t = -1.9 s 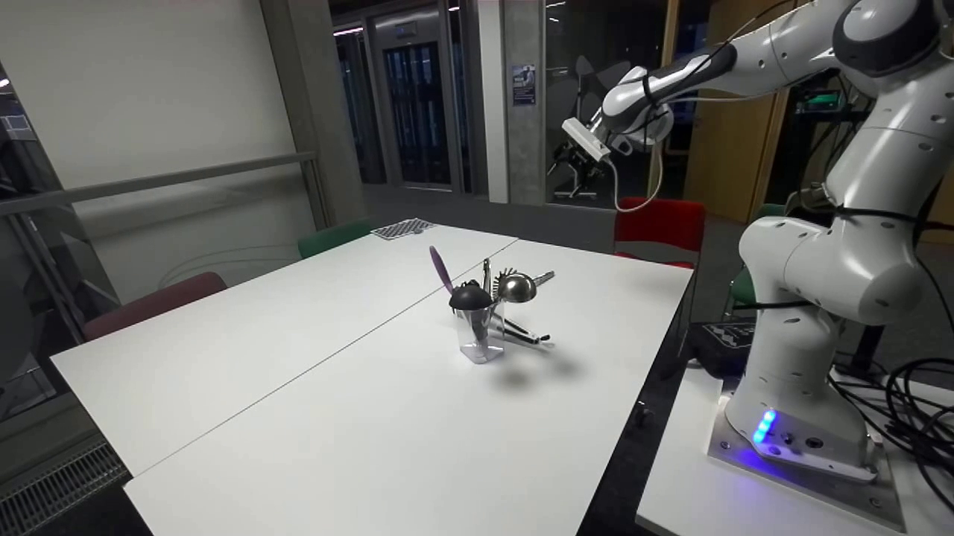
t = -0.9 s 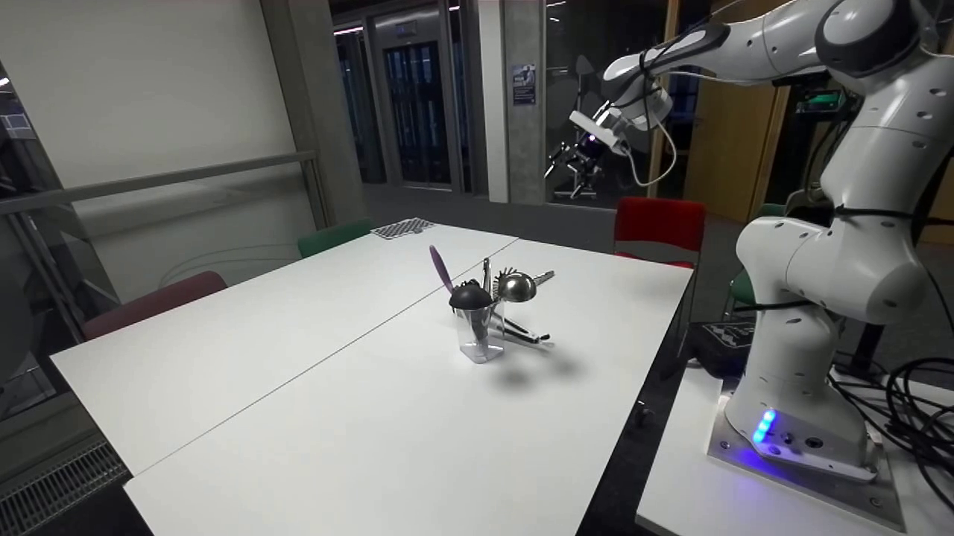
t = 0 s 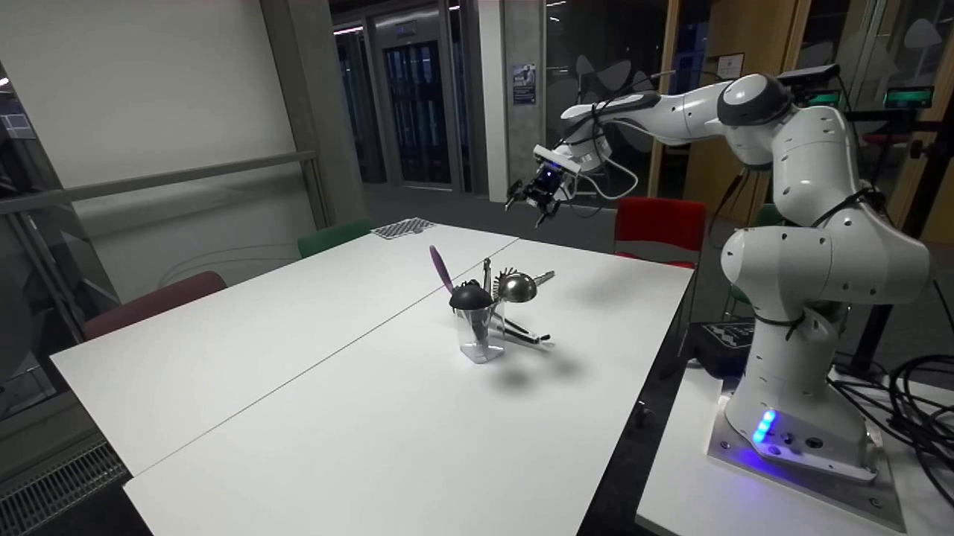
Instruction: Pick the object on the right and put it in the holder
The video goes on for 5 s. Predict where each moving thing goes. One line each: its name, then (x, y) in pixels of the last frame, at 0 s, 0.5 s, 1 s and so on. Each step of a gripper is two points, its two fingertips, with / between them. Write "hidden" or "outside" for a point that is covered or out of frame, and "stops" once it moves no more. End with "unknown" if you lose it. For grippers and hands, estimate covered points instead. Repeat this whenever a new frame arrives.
gripper: (535, 227)/(508, 213) (515, 217)/(490, 204) (512, 219)/(490, 209) (504, 240)/(482, 233) (508, 252)/(483, 249) (515, 255)/(487, 256) (516, 254)/(486, 256) (513, 256)/(483, 259) stops

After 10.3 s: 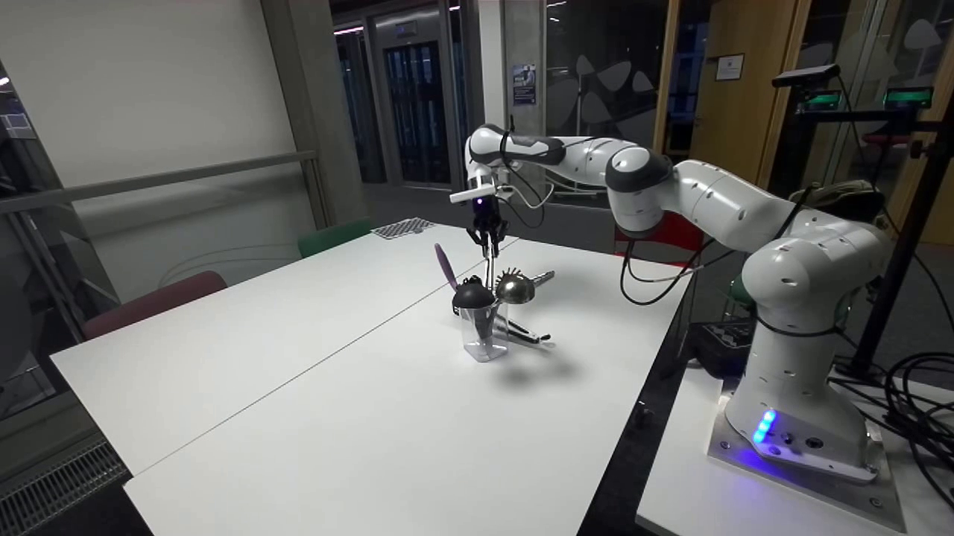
metal tongs: (489, 290) (488, 287) (486, 284) (485, 287) (485, 294) (488, 304) (494, 312) stops
clear plastic utensil holder: (483, 329) (483, 329) (483, 329) (483, 329) (483, 329) (486, 331) (495, 333) (501, 334) stops
black ladle: (477, 308) (477, 308) (477, 308) (477, 308) (477, 308) (480, 309) (492, 311) (501, 313) stops
steel ladle: (508, 299) (508, 299) (508, 299) (508, 299) (509, 299) (513, 300) (524, 302) (533, 302) stops
black pasta server: (499, 299) (499, 299) (499, 299) (499, 299) (499, 299) (502, 300) (511, 302) stops
gripper: (496, 260)/(490, 261) (494, 253)/(487, 254) (492, 247)/(485, 248) (488, 253)/(481, 255) (486, 258)/(480, 260) (489, 268)/(482, 269) (498, 275)/(491, 276) (506, 277)/(496, 280) (517, 270)/(490, 277) (516, 240)/(483, 243) (544, 203)/(509, 203)

